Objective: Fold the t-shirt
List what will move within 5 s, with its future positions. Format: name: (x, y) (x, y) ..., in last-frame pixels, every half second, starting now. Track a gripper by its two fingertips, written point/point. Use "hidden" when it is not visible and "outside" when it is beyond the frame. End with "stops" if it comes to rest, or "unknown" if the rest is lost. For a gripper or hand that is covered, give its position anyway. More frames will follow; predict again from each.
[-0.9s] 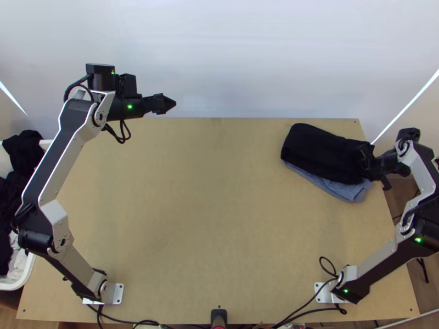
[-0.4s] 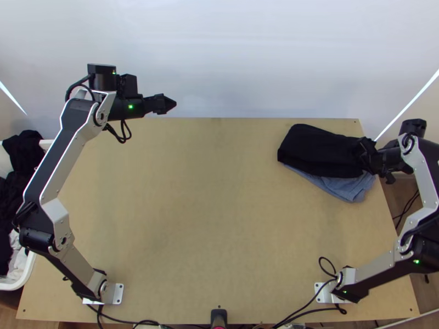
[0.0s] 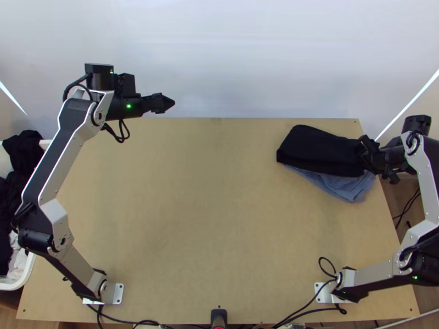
folded black t-shirt: (322, 153) (327, 161) (324, 164) stops
robot's left gripper: (157, 106)/(175, 103) (156, 104)/(174, 102) (154, 103)/(172, 100) (154, 101)/(172, 98) (151, 98)/(169, 95) (152, 94)/(170, 90) (148, 92)/(166, 88) (146, 92)/(164, 87) stops
robot's right gripper: (356, 163)/(356, 164) (355, 182)/(359, 186) (367, 159)/(391, 174) (331, 149)/(357, 154) (324, 158)/(346, 166) (323, 150)/(343, 159) (323, 147)/(344, 156) (334, 153)/(356, 164) (333, 177)/(355, 193) (330, 195)/(351, 210) (331, 188)/(351, 202)

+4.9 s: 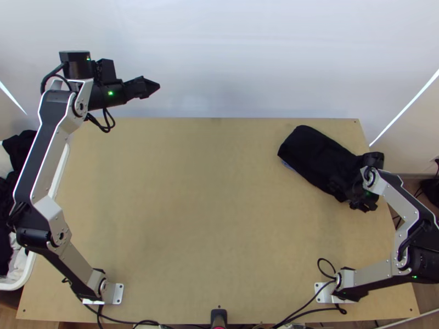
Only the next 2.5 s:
robot's left gripper: (144, 91)/(161, 87) (145, 91)/(163, 86) (122, 101)/(144, 101) (64, 143)/(94, 141) (60, 178)/(89, 175) (77, 195)/(102, 191)
robot's right gripper: (331, 189)/(350, 204) (332, 183)/(352, 196) (331, 152)/(358, 156) (342, 149)/(372, 151) (325, 177)/(353, 174) (306, 200)/(331, 195)

